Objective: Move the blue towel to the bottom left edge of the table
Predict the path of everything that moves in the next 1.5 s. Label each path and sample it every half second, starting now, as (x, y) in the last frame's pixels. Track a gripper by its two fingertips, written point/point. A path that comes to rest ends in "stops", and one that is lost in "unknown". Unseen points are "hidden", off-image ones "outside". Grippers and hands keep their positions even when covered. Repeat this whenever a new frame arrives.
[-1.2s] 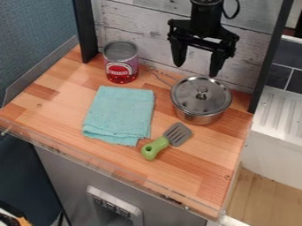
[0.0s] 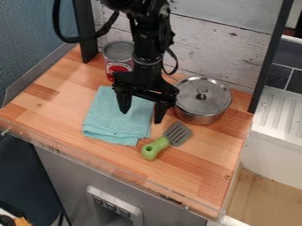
blue towel: (120, 115) (119, 114) (109, 110) (92, 103)
black robot gripper: (125, 113)/(158, 123) (116, 117)/(146, 125) (106, 113)/(134, 120) (88, 106)/(113, 113)

